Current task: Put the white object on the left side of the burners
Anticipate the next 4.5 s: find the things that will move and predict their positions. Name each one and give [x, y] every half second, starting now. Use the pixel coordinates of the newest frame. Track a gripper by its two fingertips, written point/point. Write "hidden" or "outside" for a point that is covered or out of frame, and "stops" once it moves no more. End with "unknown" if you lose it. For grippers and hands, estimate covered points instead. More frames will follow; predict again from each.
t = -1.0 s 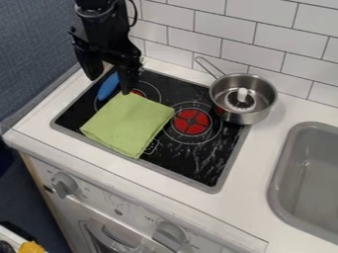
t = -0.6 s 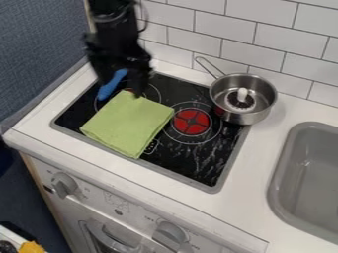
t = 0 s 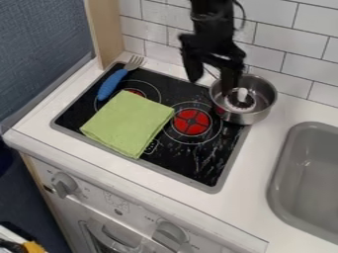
white toy mushroom: [240, 100] [240, 100] [240, 100] [238, 86] [234, 63] [138, 58] [77, 77] [73, 101] stops
black robot gripper: [194, 81]/[227, 94] [220, 93]/[251, 106] [231, 98]/[252, 107] [232, 88]/[245, 91] [227, 63]/[240, 64] [132, 57]/[143, 60] [71, 79]/[82, 81] [66, 102]/[78, 103] [64, 104]/[82, 106] [63, 102]/[87, 105]

